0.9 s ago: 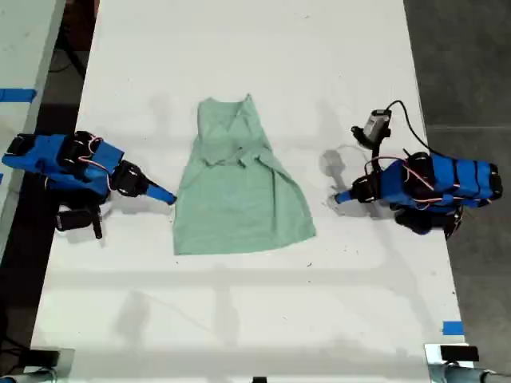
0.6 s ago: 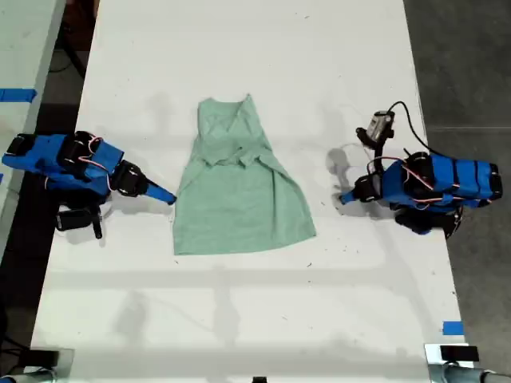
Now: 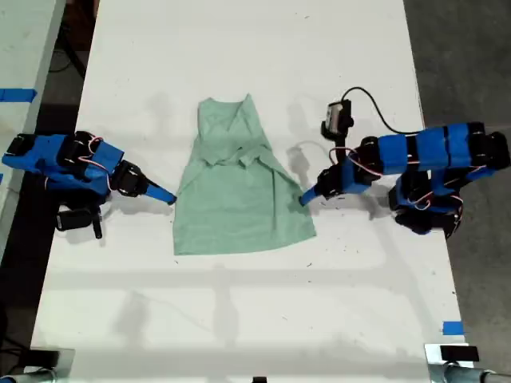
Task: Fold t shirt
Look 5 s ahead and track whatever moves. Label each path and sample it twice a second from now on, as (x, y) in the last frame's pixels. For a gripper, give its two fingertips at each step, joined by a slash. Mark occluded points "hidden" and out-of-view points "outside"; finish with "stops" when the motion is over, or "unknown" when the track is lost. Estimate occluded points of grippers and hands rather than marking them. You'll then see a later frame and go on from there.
robot's right gripper: (326, 194)/(309, 196) (308, 203)/(305, 203) (302, 192)/(301, 192) (250, 201)/(249, 201) (252, 198)/(235, 205) (317, 198)/(316, 198) (332, 202)/(331, 202) (338, 193)/(337, 193) stops

